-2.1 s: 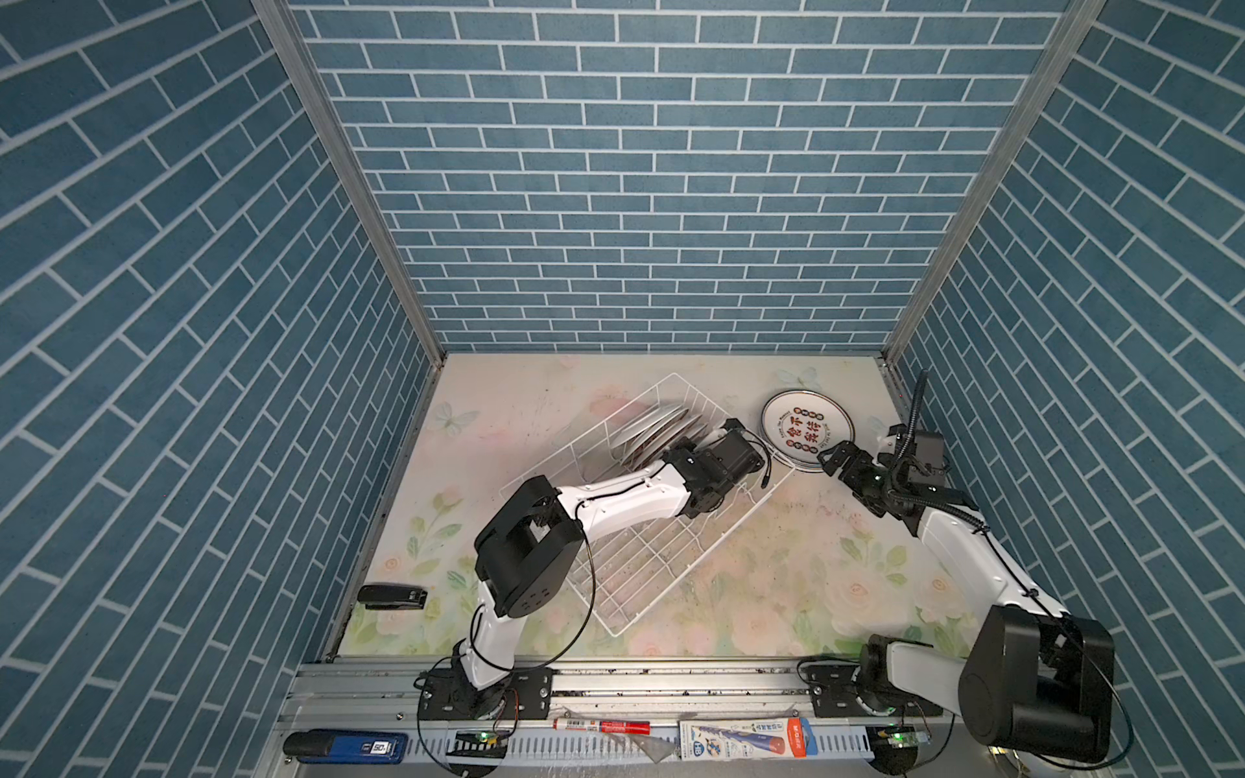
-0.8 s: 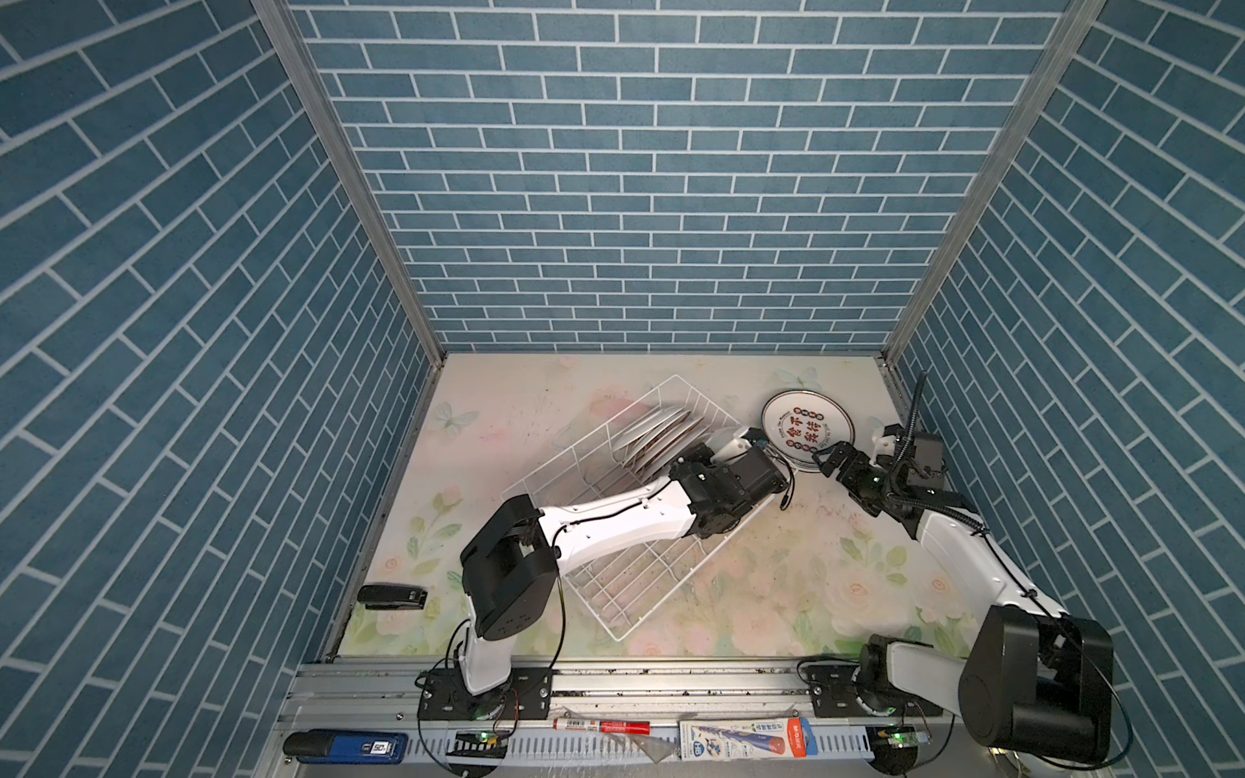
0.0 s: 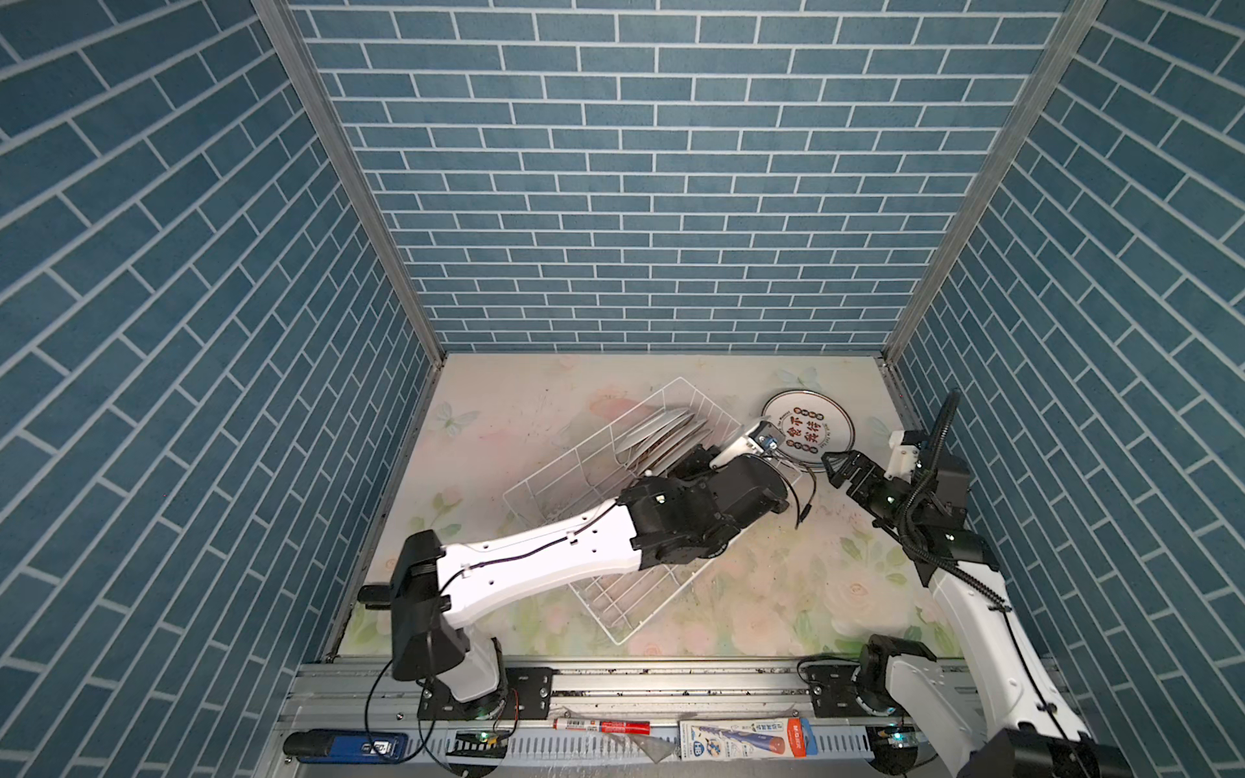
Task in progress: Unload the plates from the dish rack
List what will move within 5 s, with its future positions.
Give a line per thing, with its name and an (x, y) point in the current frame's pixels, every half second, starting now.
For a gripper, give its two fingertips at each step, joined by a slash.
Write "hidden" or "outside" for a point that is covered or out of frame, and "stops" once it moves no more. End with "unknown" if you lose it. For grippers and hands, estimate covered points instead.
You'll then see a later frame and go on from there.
green-rimmed white plate: (741, 457) (774, 447) (781, 437) (785, 430) (802, 440) (811, 450) (840, 453) (839, 481) (837, 508) (829, 521) (818, 524)
robot's left gripper: (714, 449)/(718, 453) (751, 442)/(756, 445) (745, 428)/(750, 430) (758, 433)/(762, 434) (779, 446)/(783, 446) (757, 437)/(779, 438) (674, 430)/(711, 441) (642, 445)/(680, 461) (637, 446)/(684, 469) (636, 449)/(682, 472) (653, 462)/(694, 489)
robot's right gripper: (827, 455)/(857, 480) (818, 464)/(835, 477) (819, 467)/(828, 473) (822, 455)/(825, 460) (823, 445)/(823, 446) (825, 449)/(826, 450) (866, 451)/(868, 454) (888, 499)/(891, 502) (867, 516)/(870, 519) (854, 517)/(861, 525) (845, 523)/(859, 539)

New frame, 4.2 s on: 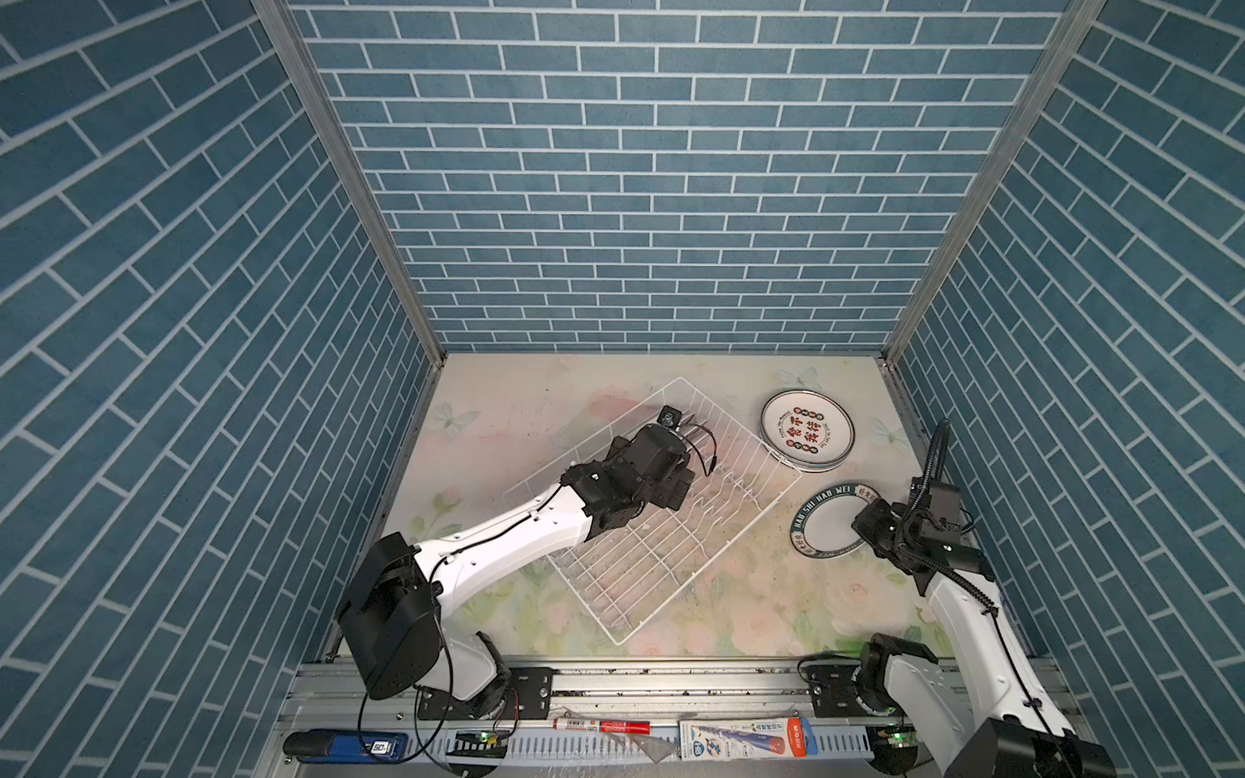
green-rimmed white plate: hidden hidden (683, 449) (683, 449) (683, 449) (683, 449) (683, 449) (684, 449) (690, 447) (700, 450) (717, 461)
robot's left gripper: (635, 450)/(682, 473) (643, 453)/(687, 478) (661, 461)/(700, 488) (669, 457)/(705, 484) (670, 453)/(698, 477) (674, 453)/(700, 476) (668, 450)/(685, 464) (671, 450)/(676, 454) (673, 452)/(677, 455) (681, 450)/(684, 454) (701, 458)/(704, 462)
robot's right gripper: (861, 515)/(864, 518) (850, 522)/(859, 532) (842, 521)/(861, 542) (836, 514)/(868, 549) (837, 509)/(870, 543) (837, 510)/(869, 544) (836, 510)/(868, 544) (838, 508)/(870, 540) (834, 507)/(866, 539) stops

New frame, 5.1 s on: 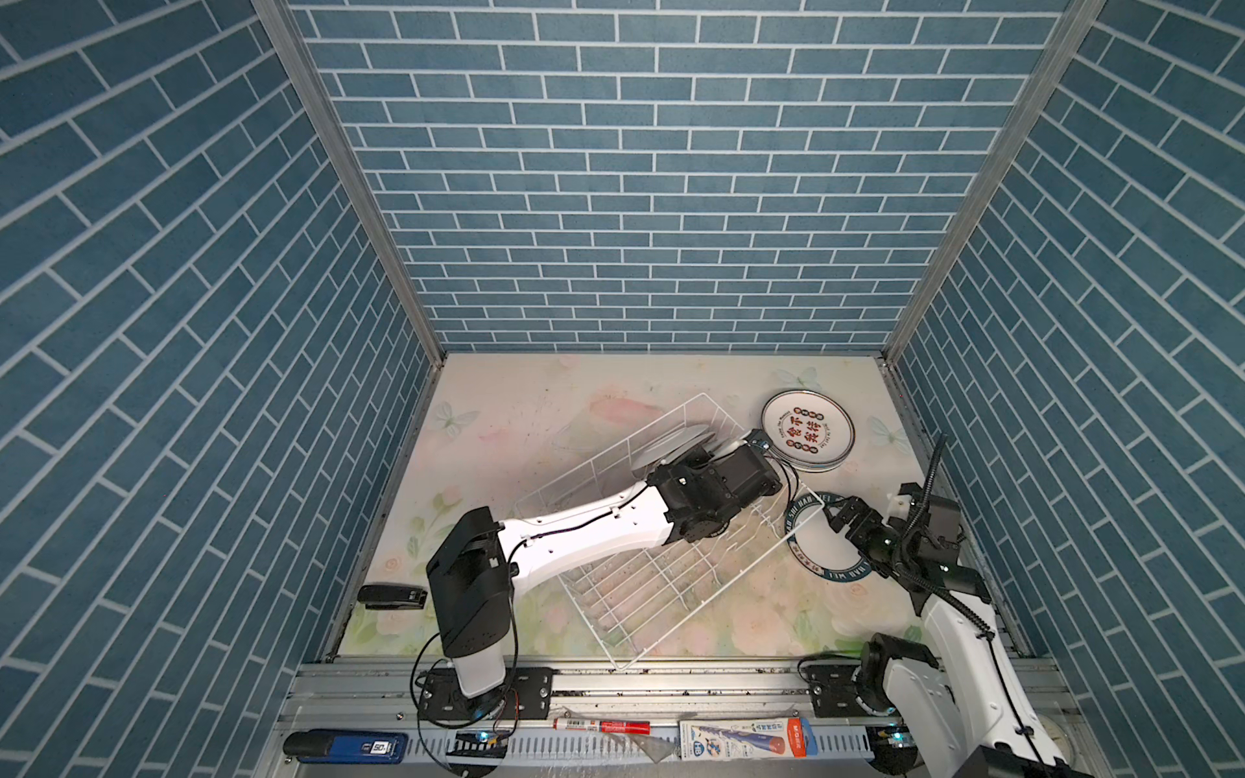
green-rimmed white plate: (718, 461) (718, 451) (732, 446) (748, 437) (761, 433) (774, 436) (819, 439) (855, 455) (875, 490) (874, 510) (868, 519)
robot's left gripper: (702, 458)/(706, 462) (705, 452)/(709, 456) (711, 440)/(716, 444) (717, 440)/(722, 442) (732, 431)/(736, 431) (746, 437)/(752, 437) (719, 433)/(741, 435) (704, 507)/(732, 530) (716, 541)/(740, 570) (733, 558)/(753, 587) (733, 557)/(748, 577)
robot's right gripper: (829, 505)/(858, 536) (827, 503)/(856, 534) (829, 478)/(855, 500) (808, 453)/(816, 459) (783, 445)/(787, 449) (785, 435)/(785, 435) (806, 443)/(807, 443) (877, 471)/(878, 474) (897, 497)/(899, 501) (896, 516)/(898, 520) (891, 523)/(892, 526)

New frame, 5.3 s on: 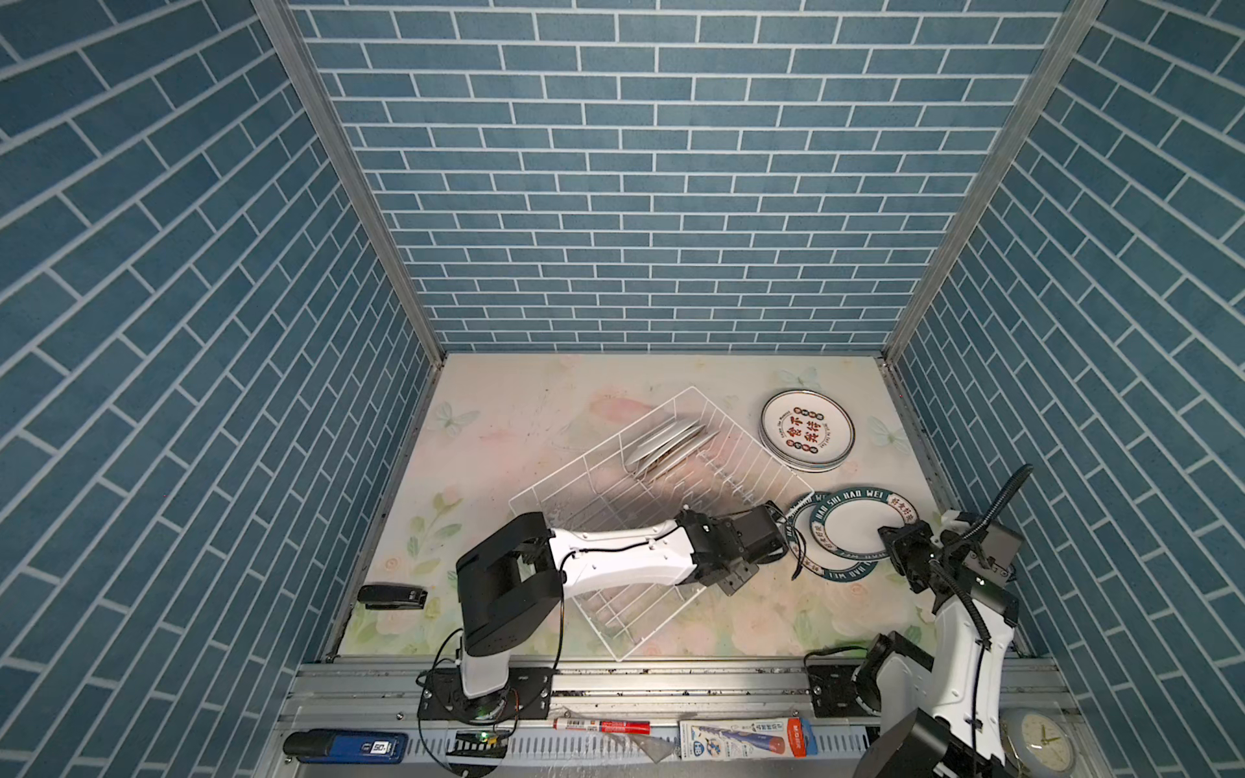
white wire dish rack: (657, 515) (636, 497) (630, 492) (630, 492) (630, 492) (630, 492) (630, 492) (630, 492) (630, 492) (635, 495) (641, 498)
green-rimmed white plate: (864, 523) (845, 528) (836, 532) stops
orange sunburst plate: (677, 453) (651, 438) (645, 434) (646, 434) (646, 434) (646, 434) hidden hidden hidden hidden hidden
green-rimmed white plate: (659, 440) (633, 424) (626, 420) (626, 420) (626, 420) (626, 420) (626, 420) (626, 420) (626, 420) hidden hidden
robot's left gripper: (721, 545)/(736, 562) (696, 516)/(711, 529) (694, 514)/(709, 528) (691, 513)/(708, 528) (690, 502)/(712, 522) (681, 478)/(708, 500) (643, 443)/(672, 462) (639, 428)/(663, 447) (642, 428)/(660, 442) (641, 426)/(644, 429) (642, 427)/(645, 429)
robot's right gripper: (883, 529)/(885, 532) (864, 532)/(866, 535) (859, 537)/(869, 550) (865, 536)/(882, 556) (859, 541)/(881, 563) (849, 534)/(871, 556) (855, 513)/(897, 547) (857, 505)/(900, 539) (855, 501)/(896, 535) stops

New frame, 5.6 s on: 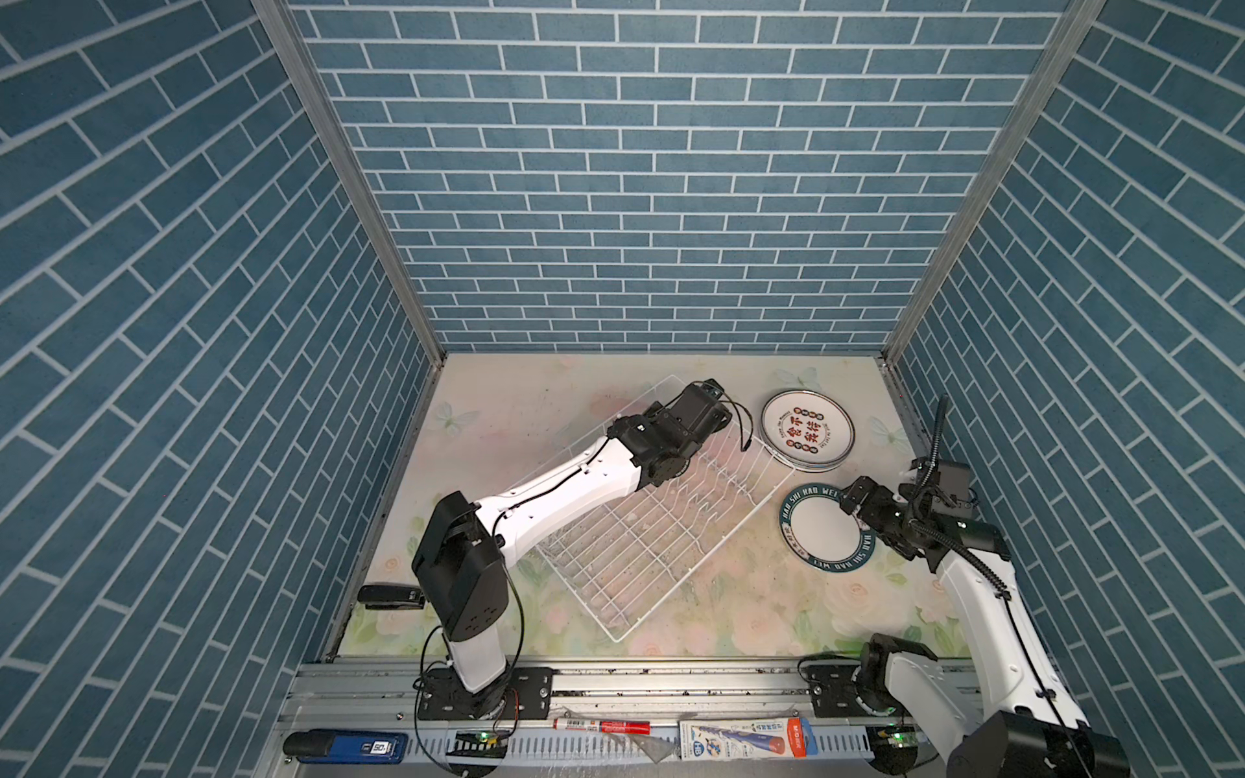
orange sunburst plate: (685, 422) (724, 420) (763, 419) (789, 413) (802, 414) (826, 424) (861, 464) (852, 518) (836, 526) stops
robot's left gripper: (663, 422)/(666, 424) (680, 410)/(683, 412) (737, 416)/(741, 416) (764, 419)/(766, 419) (766, 413)/(773, 412) (736, 415)/(761, 415) (608, 394)/(662, 401) (579, 415)/(631, 429) (587, 428)/(629, 446) (585, 430)/(622, 449) (591, 436)/(623, 455)
robot's right gripper: (842, 492)/(880, 524) (828, 467)/(859, 491) (814, 439)/(825, 449) (806, 431)/(810, 435) (816, 426)/(816, 427) (835, 431)/(836, 431) (886, 482)/(888, 484) (865, 536)/(867, 538) (854, 528)/(866, 543) (849, 525)/(868, 548) (846, 521)/(873, 554)

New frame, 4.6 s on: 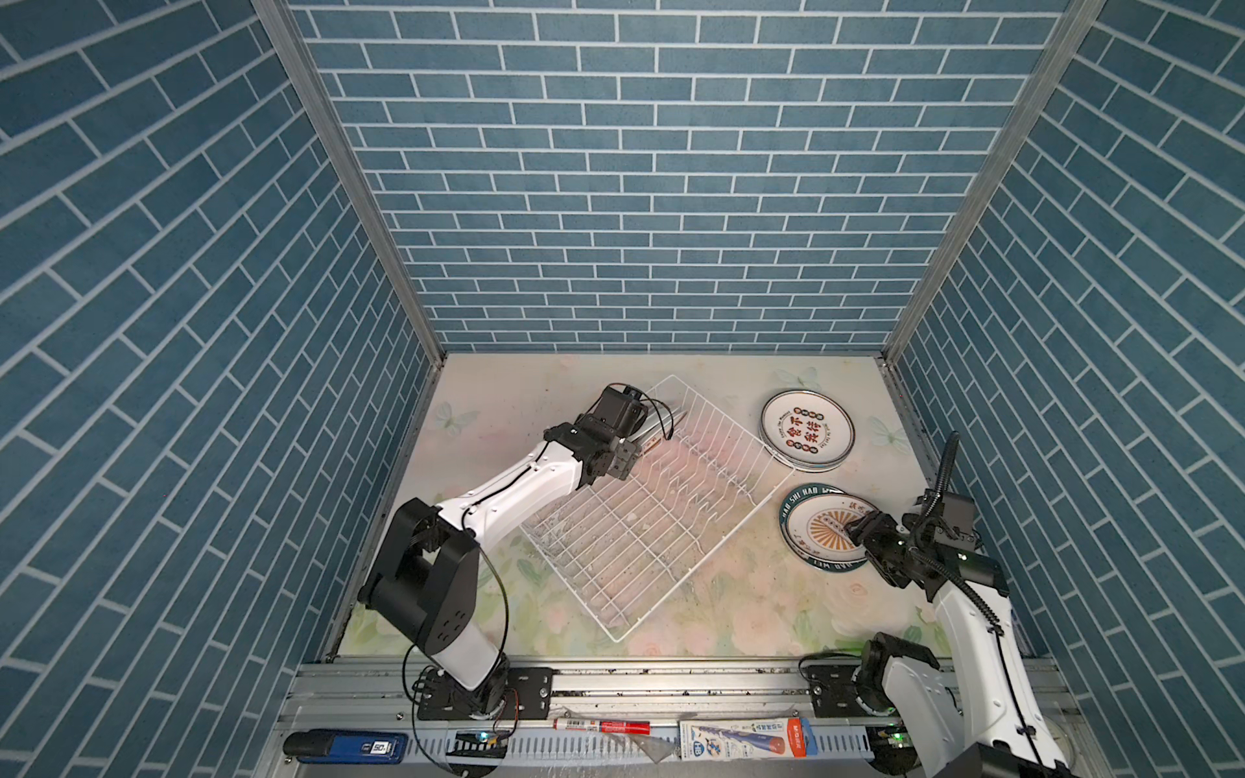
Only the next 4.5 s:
green-rimmed white plate: (648, 426) (648, 426) (648, 426) (648, 426) (649, 425) (653, 421) (646, 416) (629, 384) (678, 383) (735, 391)
robot's left gripper: (588, 433)/(623, 453) (593, 436)/(624, 455) (603, 433)/(624, 447) (612, 432)/(626, 442) (620, 433)/(627, 438) (622, 428)/(624, 430) (616, 433)/(619, 434) (595, 403)/(597, 404) (644, 395)/(648, 396) (718, 430)/(720, 430)
robot's right gripper: (849, 525)/(869, 549) (845, 521)/(874, 556) (845, 517)/(877, 556) (847, 518)/(880, 556) (848, 517)/(881, 556) (846, 516)/(878, 554) (844, 514)/(876, 551) (843, 510)/(873, 547) (829, 454)/(846, 473) (817, 434)/(824, 442)

